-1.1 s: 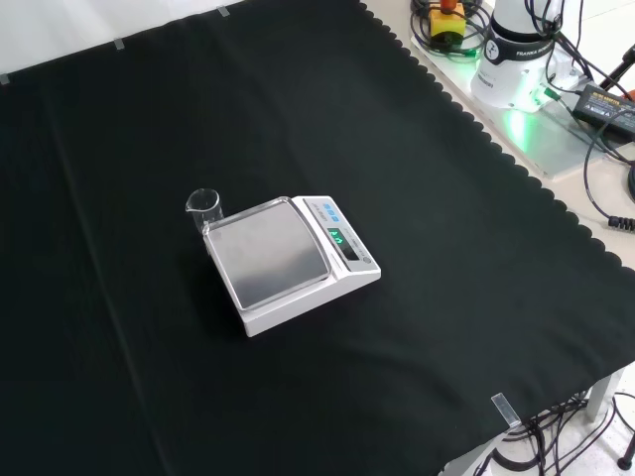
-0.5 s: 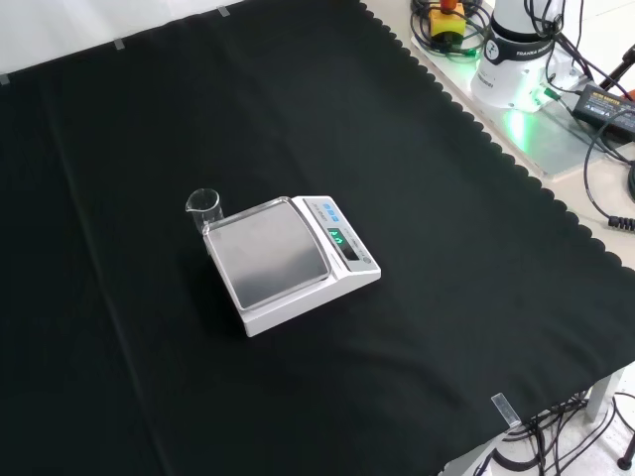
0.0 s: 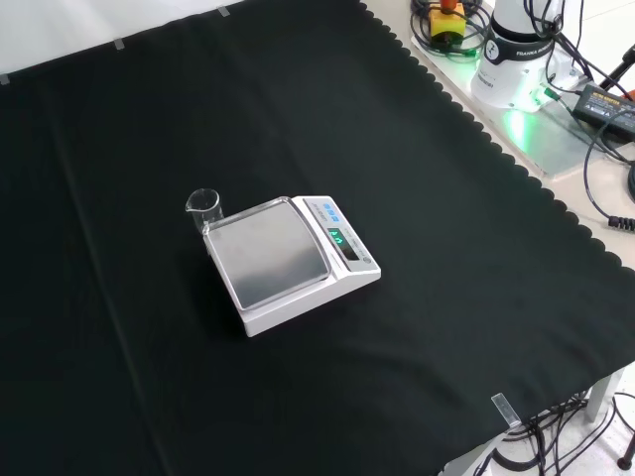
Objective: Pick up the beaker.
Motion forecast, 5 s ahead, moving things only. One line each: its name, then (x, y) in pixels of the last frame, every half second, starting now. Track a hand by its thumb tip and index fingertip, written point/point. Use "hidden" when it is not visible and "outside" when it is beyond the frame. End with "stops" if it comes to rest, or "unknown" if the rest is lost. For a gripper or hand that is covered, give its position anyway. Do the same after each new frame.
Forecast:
white five-fingered robot hand: outside outside (268, 47)/(187, 30) (266, 71)/(185, 59) (264, 102)/(184, 95) (260, 131)/(181, 129) (248, 153)/(171, 154) (236, 170)/(162, 176) (232, 179)/(162, 187) (240, 185)/(171, 195) (243, 193)/(176, 205)

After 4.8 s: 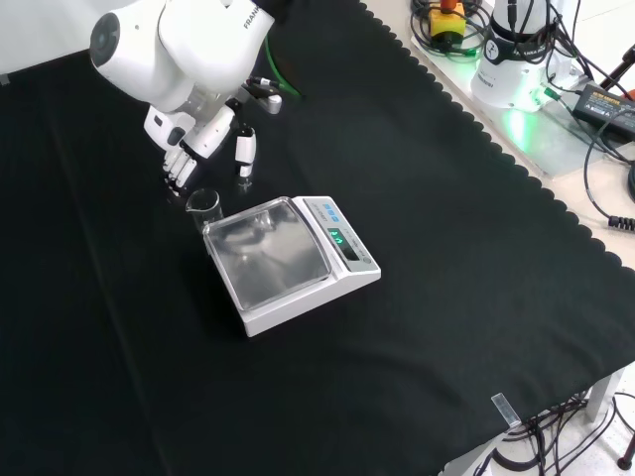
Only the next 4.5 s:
clear glass beaker: (205, 211) (205, 211) (207, 211) (211, 210) (212, 209) (209, 209) (205, 200) (202, 186) (201, 167) (200, 152)
white five-fingered robot hand: (244, 190)/(176, 201) (242, 197)/(176, 210) (241, 200)/(178, 215) (240, 205)/(183, 220) (233, 211)/(193, 225) (228, 214)/(193, 227) (225, 205)/(189, 217) (224, 190)/(186, 203) (224, 171)/(184, 184) (223, 156)/(183, 170)

